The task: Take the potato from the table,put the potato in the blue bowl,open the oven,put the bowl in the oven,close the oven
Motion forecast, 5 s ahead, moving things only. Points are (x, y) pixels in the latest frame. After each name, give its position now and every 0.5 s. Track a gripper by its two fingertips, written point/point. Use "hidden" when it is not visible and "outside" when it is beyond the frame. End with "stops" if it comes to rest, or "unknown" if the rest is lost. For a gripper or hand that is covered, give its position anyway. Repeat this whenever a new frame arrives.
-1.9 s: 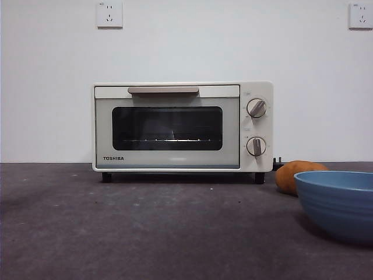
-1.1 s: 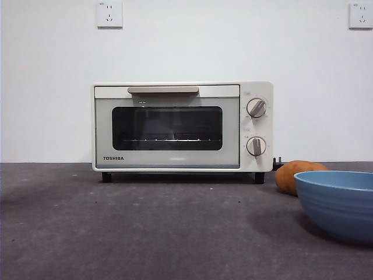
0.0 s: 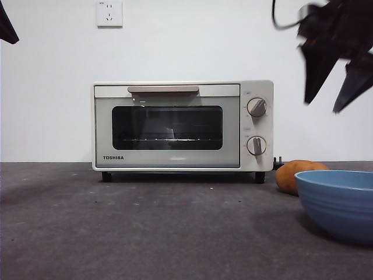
brown potato: (303, 178) (303, 178) (303, 178) (302, 179) (320, 123) (346, 67) (370, 70) (366, 132) (355, 168) (352, 195) (352, 195)
left gripper: (15, 43)/(18, 40) (15, 43)/(18, 40) (15, 45)/(19, 42) (15, 45)/(19, 42) (14, 46)/(17, 43) (13, 47)/(17, 44) (13, 47)/(17, 44) (13, 47)/(17, 44) (13, 47)/(17, 44) (13, 47)/(17, 44) (22, 48)/(25, 45)
right gripper: (307, 104)/(336, 113) (290, 156)/(329, 151) (283, 180)/(322, 174) (288, 179)/(317, 172) (303, 121)/(336, 116) (328, 62)/(365, 59) (363, 56)/(372, 59) (353, 120)/(372, 121) (338, 161)/(372, 160) (326, 156)/(372, 159) (307, 121)/(372, 127)

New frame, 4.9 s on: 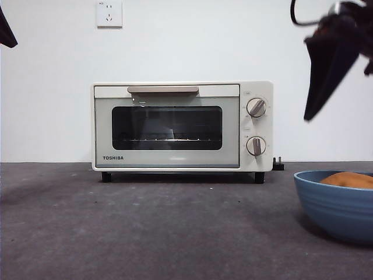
oven door with window and handle: (167, 127) (167, 127) (167, 127) (167, 127) (165, 127) (162, 132) (157, 155) (155, 171) stops
left gripper: (13, 47)/(17, 44) (84, 55)/(87, 52) (136, 70)/(140, 68) (148, 88)/(152, 86) (143, 94)/(146, 93) (144, 109)/(148, 108) (135, 157)/(139, 156) (141, 165)/(146, 164) outside outside outside
right gripper: (307, 121)/(372, 127) outside outside outside outside outside outside outside outside (372, 137)/(372, 143) (372, 199)/(372, 204)

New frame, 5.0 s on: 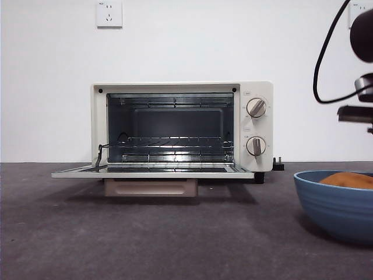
brown potato: (352, 195) hidden hidden hidden (192, 117) (194, 119) (187, 123) hidden hidden hidden hidden
blue bowl: (356, 205) (325, 175) (252, 129) (197, 111) (190, 121) (192, 124) (188, 128) stops
right gripper: (372, 201)/(372, 207) (371, 177)/(371, 182) (287, 132)/(290, 136) (223, 114)/(227, 118) (211, 125)/(214, 128) (210, 128)/(214, 132) (203, 128)/(213, 134) (204, 107)/(215, 112) (202, 55)/(218, 60) outside outside

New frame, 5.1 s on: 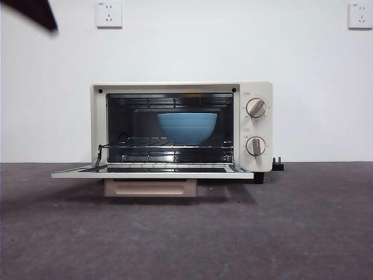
blue bowl: (188, 128) (188, 128) (188, 128) (188, 127) (188, 124) (189, 119) (190, 122) stops
oven door with window and handle: (154, 173) (154, 173) (155, 173) (155, 172) (157, 161) (162, 136) (166, 127) stops
left gripper: (53, 33)/(57, 30) (37, 159)/(41, 156) (44, 192)/(47, 189) (59, 194)/(62, 191) (70, 179)/(73, 176) (83, 134)/(85, 132) (90, 100)/(92, 98) (75, 59)/(77, 57) (48, 9)/(51, 7) outside outside

